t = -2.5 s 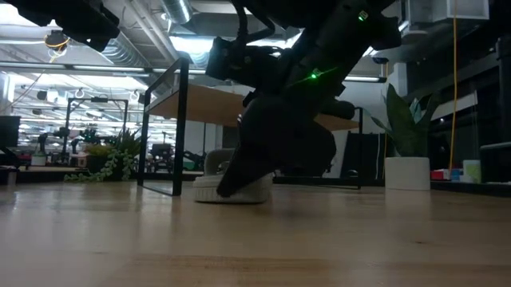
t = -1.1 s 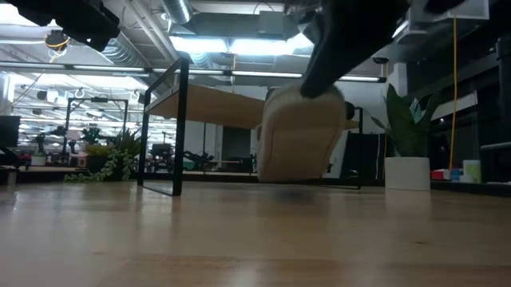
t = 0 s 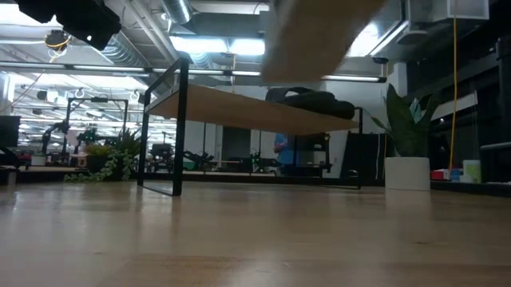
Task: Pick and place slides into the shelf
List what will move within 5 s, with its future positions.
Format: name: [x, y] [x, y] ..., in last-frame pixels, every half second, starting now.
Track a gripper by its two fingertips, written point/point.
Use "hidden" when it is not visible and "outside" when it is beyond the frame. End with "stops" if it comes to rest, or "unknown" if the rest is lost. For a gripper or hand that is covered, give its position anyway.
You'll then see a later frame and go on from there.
white slide with olive strap: [319, 33] [290, 24] [268, 22] [256, 33] [244, 44] [241, 59] [250, 80] [255, 86] [261, 88] stops
robot's right gripper: outside outside outside outside outside [251, 40]/[250, 40] [257, 64]/[256, 64] [265, 73]/[264, 72] [278, 78]/[276, 78] [288, 84]/[282, 83] [281, 75]/[277, 74]

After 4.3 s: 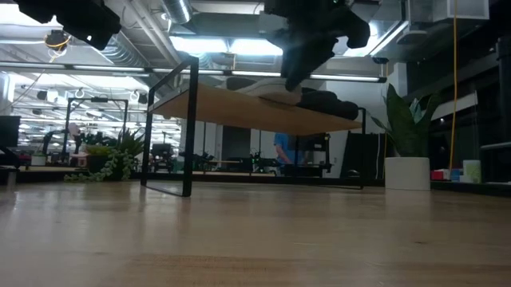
white slide with olive strap: [265, 90] [264, 90] [259, 89] [257, 89] [255, 88] [255, 88] [255, 88] [255, 88] [255, 88] [256, 88] [264, 81]
robot's right gripper: [286, 83]/[280, 82] [288, 83]/[282, 82] [288, 76]/[284, 75] [283, 68]/[283, 68] [273, 49]/[273, 49] [247, 42]/[245, 41] [233, 73]/[230, 69] [236, 82]/[234, 78] [237, 81]/[237, 80] [240, 82]/[239, 82] [246, 74]/[245, 74]

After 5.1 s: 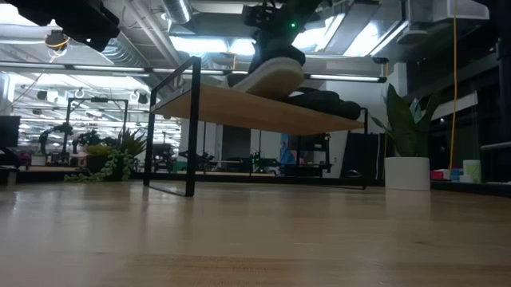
robot's left gripper: [116, 34]/[102, 25] [116, 34]/[102, 25] [116, 34]/[102, 25] [116, 34]/[102, 25] [116, 34]/[102, 25] [117, 33]/[103, 23] [117, 31]/[103, 22] [103, 29]/[87, 13] [68, 24]/[48, 0] outside outside
robot's right gripper: [246, 74]/[245, 74] [250, 78]/[249, 77] [256, 82]/[254, 78] [261, 84]/[257, 80] [257, 80]/[254, 76] [263, 45]/[261, 41] [291, 7]/[291, 7] [313, 44]/[313, 44] [313, 49]/[313, 49] [290, 23]/[290, 24] [285, 26]/[285, 27]

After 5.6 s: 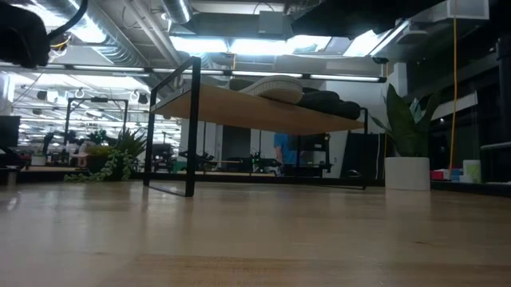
white slide with olive strap: hidden hidden hidden hidden hidden hidden hidden hidden [40, 29] [134, 45] [182, 40]
robot's left gripper: outside outside outside outside outside outside outside outside outside [82, 9]/[82, 9] [120, 11]/[120, 11]
robot's right gripper: [284, 24]/[284, 24] [284, 23]/[284, 23] [284, 23]/[284, 23] [284, 22]/[284, 23] [284, 20]/[284, 20] [284, 20]/[284, 20] [284, 20]/[284, 20] [284, 19]/[284, 20] outside outside outside

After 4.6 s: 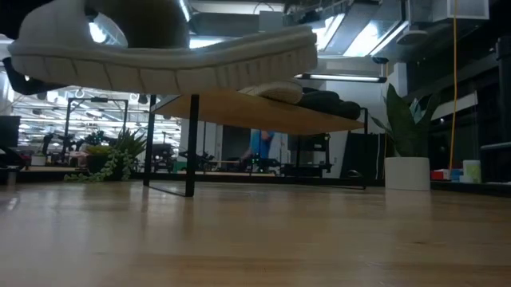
white slide with olive strap: [158, 49] [188, 38] [194, 20] [195, 19] [195, 19] [194, 18] [196, 18] [203, 22] [210, 26] [225, 18] [221, 7]
robot's left gripper: [91, 13]/[91, 13] [125, 9]/[125, 9] outside outside outside outside outside outside [133, 11]/outside [136, 7]/outside outside
robot's right gripper: outside outside outside outside [337, 20]/[304, 1] [327, 22]/[295, 3] [324, 14]/outside [313, 7]/[305, 3] [309, 6]/[306, 4] outside outside

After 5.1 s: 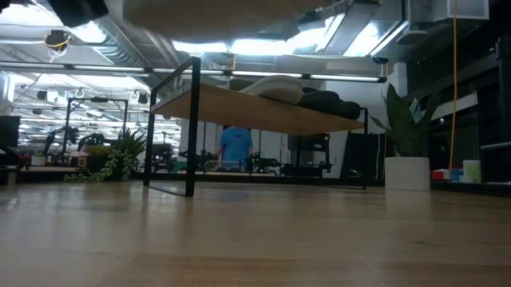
white slide with olive strap: [220, 5] [223, 4] [219, 20] [214, 40] [209, 55] [210, 64] [211, 70] [211, 76] stops
robot's right gripper: outside outside [255, 1]/[254, 0] [241, 15]/[240, 14] [236, 25]/[235, 24] [234, 40]/[233, 39] [233, 44]/[232, 43] [234, 59]/[234, 59] [237, 61]/[228, 58] [240, 62]/[230, 59] [234, 25]/[226, 22]

